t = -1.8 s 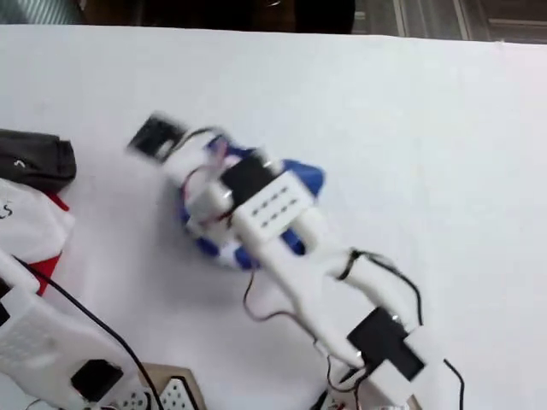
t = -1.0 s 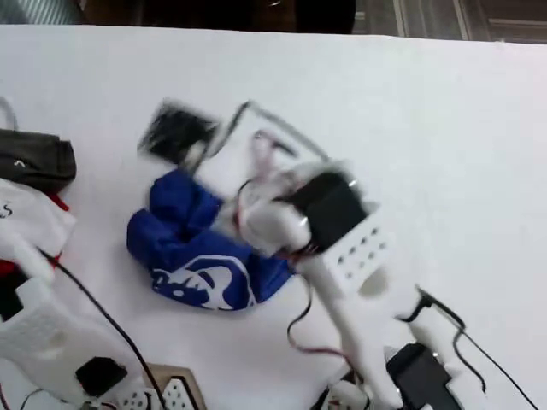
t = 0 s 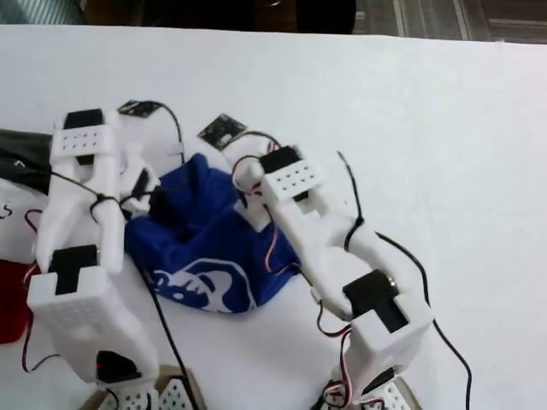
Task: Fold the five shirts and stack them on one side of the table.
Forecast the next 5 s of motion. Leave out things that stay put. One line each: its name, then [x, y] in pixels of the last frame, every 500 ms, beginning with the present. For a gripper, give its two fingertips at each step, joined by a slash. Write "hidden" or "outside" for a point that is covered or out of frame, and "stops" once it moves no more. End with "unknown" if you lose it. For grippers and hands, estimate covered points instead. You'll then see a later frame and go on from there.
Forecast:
blue T-shirt with white print: [217, 240] [228, 245] [239, 250] [250, 255] [252, 256] [245, 240] [190, 213] [173, 206] stops
left gripper: [168, 203]/[147, 221] [171, 197]/[149, 211] [174, 191]/[152, 200] [177, 185]/[154, 190] [182, 181]/[167, 186] [170, 153]/[160, 159] [95, 151]/[83, 158] [57, 158]/[40, 175] [53, 157]/[38, 180] [56, 154]/[44, 181] [58, 152]/[48, 182]
right gripper: [262, 232]/[275, 219] [298, 247]/[318, 230] [334, 261]/[361, 241] [370, 275]/[404, 252] [380, 278]/[421, 250] [383, 277]/[427, 248] [360, 252]/[402, 233] [288, 219]/[323, 203] [271, 222]/[303, 206] [269, 235]/[301, 218] [269, 246]/[298, 229]

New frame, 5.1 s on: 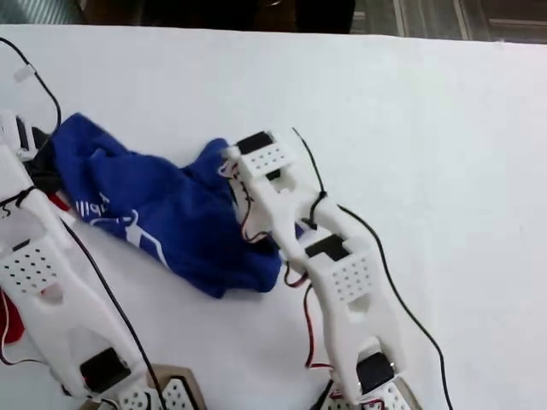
blue T-shirt with white print: [172, 208] [172, 208] [214, 188] [231, 193] [238, 202] [239, 213] [240, 223] [239, 237] [237, 252] [236, 266] [233, 247]
left gripper: [58, 152]/[48, 182] [58, 152]/[48, 182] [66, 149]/[56, 162] [132, 134]/[114, 148] [156, 153]/[135, 167] [153, 194]/[132, 210] [150, 235]/[130, 252] [162, 253]/[145, 267] [178, 266]/[165, 274] [193, 278]/[185, 282] [178, 221]/[170, 226]
right gripper: [269, 246]/[297, 230] [273, 240]/[284, 234] [323, 161]/[332, 155] [347, 219]/[357, 213] [365, 232]/[375, 226] [378, 215]/[389, 210] [392, 198]/[402, 195] [399, 216]/[409, 214] [404, 243]/[414, 241] [409, 270]/[419, 269] [401, 230]/[411, 228]

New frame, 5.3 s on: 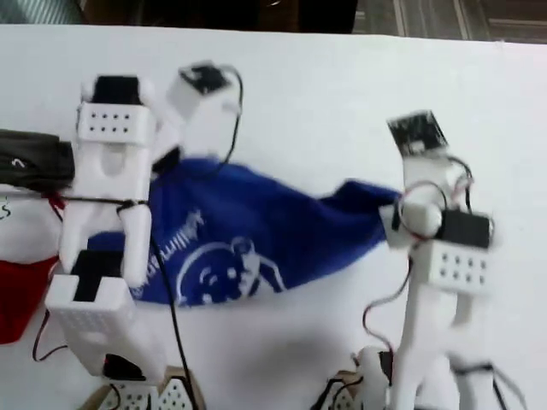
blue T-shirt with white print: [231, 235] [231, 197] [235, 235] [230, 246] [230, 246] [233, 244] [236, 242] [244, 214] [259, 173] [284, 134] [277, 214]
left gripper: [169, 187]/[161, 192] [168, 179]/[159, 184] [167, 264]/[158, 269] [179, 303]/[172, 307] [195, 292]/[187, 296] [186, 276]/[178, 281] [176, 261]/[168, 266] [158, 213]/[150, 219] [143, 150]/[135, 156] [142, 96]/[133, 102] [170, 238]/[162, 243]
right gripper: [396, 207]/[406, 204] [400, 131]/[410, 129] [385, 195]/[396, 192] [394, 254]/[403, 252] [402, 256]/[411, 255] [405, 248]/[414, 247] [407, 239]/[417, 238] [409, 183]/[418, 181] [422, 114]/[433, 112] [457, 76]/[469, 74] [390, 189]/[400, 186]

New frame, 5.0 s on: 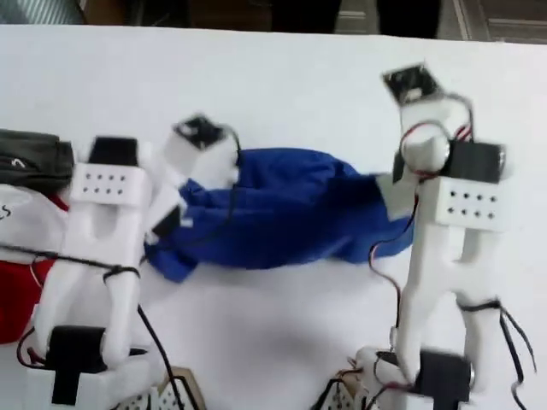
blue T-shirt with white print: [277, 214] [263, 231] [260, 234] [261, 233] [261, 231] [267, 231] [274, 231] [279, 231] [279, 231] [280, 227] [285, 204]
left gripper: [170, 238]/[162, 243] [175, 274]/[167, 279] [179, 283]/[171, 288] [175, 271]/[166, 276] [167, 255]/[159, 260] [185, 260]/[176, 265] [209, 271]/[200, 276] [229, 279]/[220, 284] [236, 280]/[228, 285] [227, 259]/[219, 264] [185, 216]/[177, 222]
right gripper: [390, 189]/[400, 186] [376, 241]/[386, 238] [373, 251]/[383, 248] [375, 244]/[384, 241] [377, 236]/[386, 232] [393, 241]/[403, 239] [414, 250]/[424, 249] [426, 255]/[436, 254] [426, 255]/[435, 254] [424, 238]/[434, 237] [427, 179]/[438, 178]

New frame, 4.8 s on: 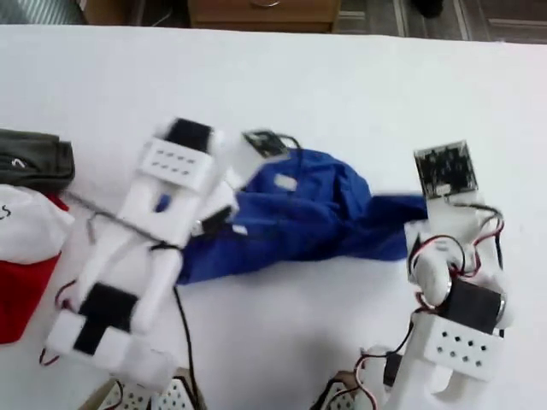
blue T-shirt with white print: [282, 220] [291, 179] [303, 164] [295, 214] [299, 280] [298, 240] [279, 169] [276, 179] [273, 190] [269, 200] [275, 209]
left gripper: [215, 234]/[207, 239] [140, 190]/[132, 196] [92, 168]/[84, 175] [44, 180]/[56, 187] [32, 204]/[45, 212] [46, 161]/[58, 167] [125, 96]/[117, 103] [137, 117]/[129, 124] [149, 138]/[140, 144] [161, 159]/[152, 165] [164, 182]/[155, 187]
right gripper: [421, 214]/[432, 212] [436, 128]/[447, 126] [472, 91]/[487, 88] [491, 162]/[518, 159] [518, 269]/[544, 255] [498, 164]/[526, 157] [424, 59]/[436, 56] [405, 83]/[416, 80] [385, 107]/[395, 104] [366, 131]/[375, 128] [381, 153]/[390, 151]

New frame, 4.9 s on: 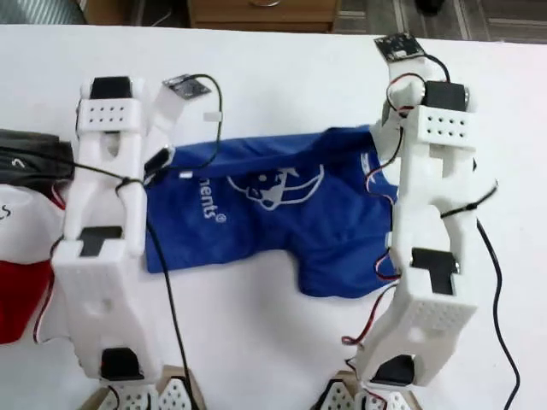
blue T-shirt with white print: [274, 208] [279, 214] [279, 218] [279, 219] [279, 220] [279, 220] [279, 220] [279, 220] [279, 220] [280, 217] [280, 213]
left gripper: [164, 172]/[156, 178] [161, 221]/[153, 227] [161, 255]/[152, 261] [160, 261]/[151, 267] [160, 262]/[150, 268] [161, 262]/[149, 269] [161, 263]/[147, 270] [158, 218]/[141, 230] [163, 187]/[145, 200] [168, 169]/[156, 177] [165, 157]/[156, 162]
right gripper: [380, 142]/[390, 140] [384, 196]/[393, 194] [385, 240]/[394, 238] [382, 258]/[391, 256] [385, 254]/[398, 252] [390, 246]/[408, 243] [395, 237]/[417, 235] [402, 210]/[430, 209] [375, 178]/[406, 175] [368, 167]/[386, 165] [382, 165]/[393, 164]

